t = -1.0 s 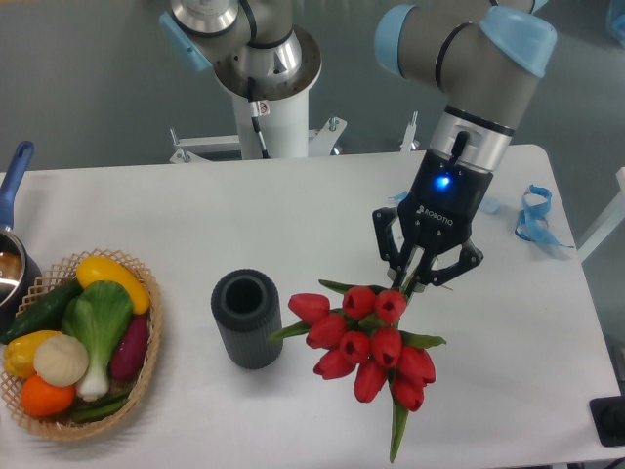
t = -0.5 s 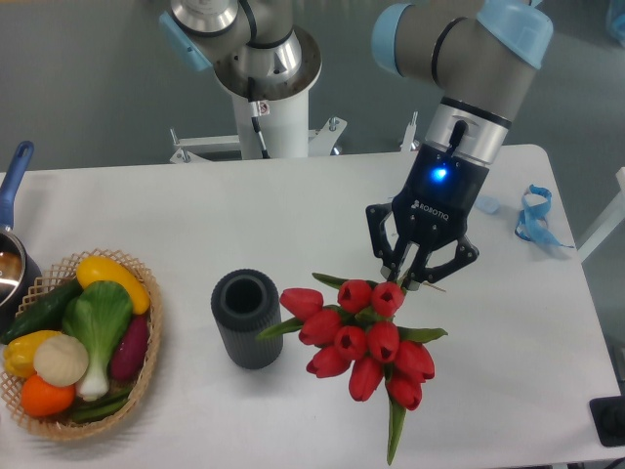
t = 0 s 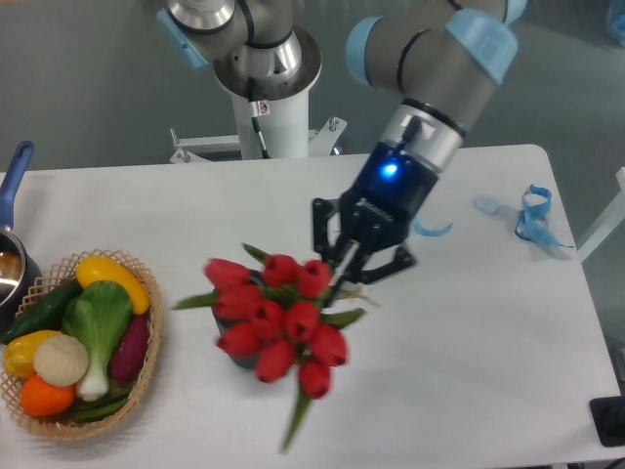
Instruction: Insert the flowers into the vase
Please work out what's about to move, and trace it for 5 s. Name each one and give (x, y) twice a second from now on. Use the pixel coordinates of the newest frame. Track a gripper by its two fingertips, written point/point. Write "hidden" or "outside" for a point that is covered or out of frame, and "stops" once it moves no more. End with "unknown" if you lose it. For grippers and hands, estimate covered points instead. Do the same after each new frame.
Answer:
red tulip bouquet: (282, 319) (194, 254) (151, 222) (151, 225) (167, 256) (189, 282) (205, 290) (215, 291) (218, 287) (217, 278) (217, 275)
gripper: (340, 303)/(331, 297) (222, 270)/(215, 263) (189, 239)/(184, 233) (197, 251)/(192, 245) (210, 277)/(205, 271) (223, 293)/(219, 287) (238, 300)/(233, 294) (265, 312)/(238, 279) (294, 309)/(254, 265) (408, 262)/(358, 235) (510, 187)/(452, 172)

